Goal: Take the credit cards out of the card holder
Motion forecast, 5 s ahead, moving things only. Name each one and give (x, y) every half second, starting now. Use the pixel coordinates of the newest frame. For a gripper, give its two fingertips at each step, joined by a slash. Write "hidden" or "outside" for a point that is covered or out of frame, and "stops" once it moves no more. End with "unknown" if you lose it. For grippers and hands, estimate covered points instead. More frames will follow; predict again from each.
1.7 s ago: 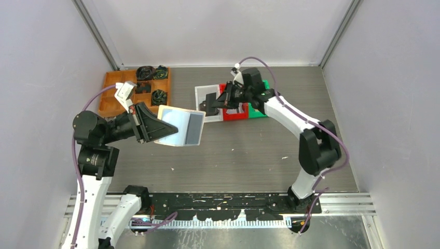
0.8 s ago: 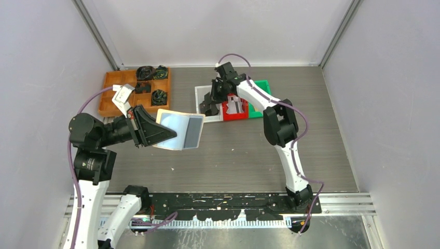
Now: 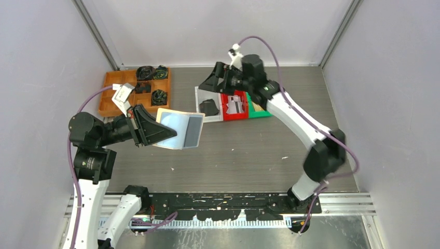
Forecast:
robot's right gripper: (199, 88)/(212, 91) (202, 114)/(197, 116) (210, 125)/(199, 123) (218, 126)/(206, 123) (209, 125)/(205, 124) (205, 128)/(203, 127) (207, 131)/(205, 130) (204, 130)/(202, 129) stops

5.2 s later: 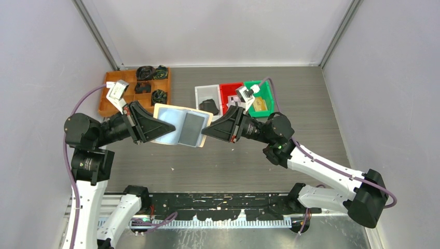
tan card holder with blue sleeves: (181, 125) (181, 127) (180, 125) (181, 130) (171, 131) (167, 133) (168, 135) (184, 134) (181, 140) (182, 137) (181, 131)
black credit card: (191, 129) (188, 131) (190, 129) (189, 133) (180, 132) hidden hidden (177, 137) (171, 142) (173, 139) (173, 136)
robot's left gripper: (175, 125)/(175, 125) (174, 124)/(174, 125) (174, 124)/(174, 125) (174, 127)/(174, 128) (173, 130)/(178, 141) (171, 135)/(178, 148) (173, 139)/(177, 145) (175, 141)/(176, 144) (176, 138)/(177, 143) (176, 141)/(177, 142) (175, 136)/(176, 137)
robot's right gripper: (202, 131)/(201, 129) (199, 133)/(198, 132) (195, 131)/(195, 130) (189, 133)/(189, 132) (182, 132)/(183, 131) (180, 132)/(182, 130) (184, 138)/(186, 136) (196, 135)/(198, 133) (190, 139)/(191, 138) (192, 137)/(193, 136) (205, 120)/(214, 117)

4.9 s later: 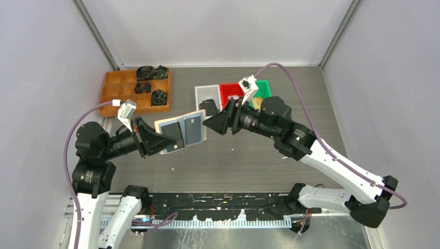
black credit card: (173, 136) (174, 135) (174, 135) (175, 134) (175, 134) (176, 134) (176, 133) (177, 133) (181, 132) (203, 111) (210, 104)
robot's right gripper: (203, 123)/(212, 119) (193, 118)/(197, 116) (187, 129)/(189, 129) (180, 135)/(181, 136) (181, 136)/(181, 136) (184, 136)/(184, 136) (184, 130)/(184, 130) (182, 125)/(182, 125) (186, 125)/(186, 125) (213, 107)/(213, 107) (210, 100)/(211, 100)

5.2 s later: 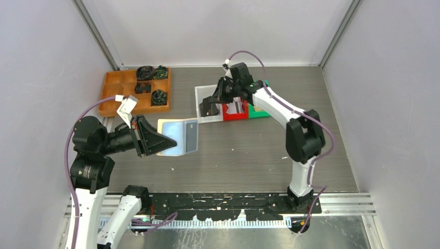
robot's left gripper: (176, 140)/(176, 141) (176, 142)/(176, 144) (176, 142)/(176, 143) (175, 142)/(175, 143) (175, 143)/(175, 144) (175, 140)/(175, 141) (177, 135)/(177, 136) (177, 136)/(177, 137) (177, 137)/(177, 138) (177, 136)/(177, 137) (178, 127)/(180, 130)
robot's right gripper: (210, 102)/(210, 102) (206, 94)/(206, 94) (202, 97)/(208, 97) (198, 78)/(206, 78) (204, 130)/(201, 127) (197, 134)/(194, 133) (204, 135)/(203, 134) (201, 135)/(200, 134) (201, 136)/(201, 135) (202, 137)/(202, 136) (194, 134)/(194, 134)

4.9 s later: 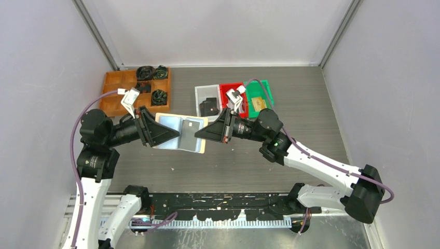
tan card holder with blue sleeves: (180, 133) (180, 129) (181, 124) (181, 124) (182, 125) (183, 125) (183, 125) (183, 126) (182, 124) stops
robot's right gripper: (195, 134)/(195, 134) (194, 129)/(195, 129) (195, 125)/(195, 125) (195, 126)/(195, 126) (196, 128)/(196, 128) (197, 129)/(197, 129) (198, 130)/(198, 130) (198, 131)/(198, 131) (199, 133)/(199, 133) (199, 133)/(199, 133) (196, 130)/(197, 129)

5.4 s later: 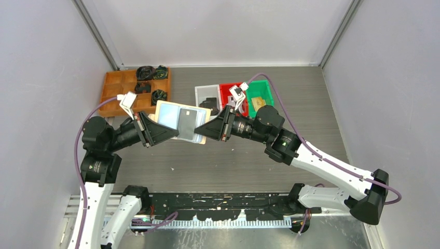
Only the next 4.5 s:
tan card holder with blue sleeves: (181, 122) (179, 124) (178, 127) (176, 129) (174, 132) (168, 136) (167, 139) (173, 136) stops
robot's left gripper: (178, 131)/(178, 131) (176, 131)/(178, 133) (174, 133)/(179, 140) (176, 137)/(180, 143) (177, 142)/(181, 149) (176, 143)/(181, 152) (177, 147)/(180, 154) (176, 149)/(177, 150) (176, 147)/(177, 148) (177, 151)/(177, 152)
robot's right gripper: (195, 130)/(197, 129) (192, 130)/(193, 130) (188, 132)/(189, 132) (189, 135)/(189, 135) (189, 138)/(189, 138) (182, 141)/(182, 140) (183, 139)/(184, 139) (195, 146)/(195, 145) (187, 151)/(196, 140) (190, 144)/(192, 141)

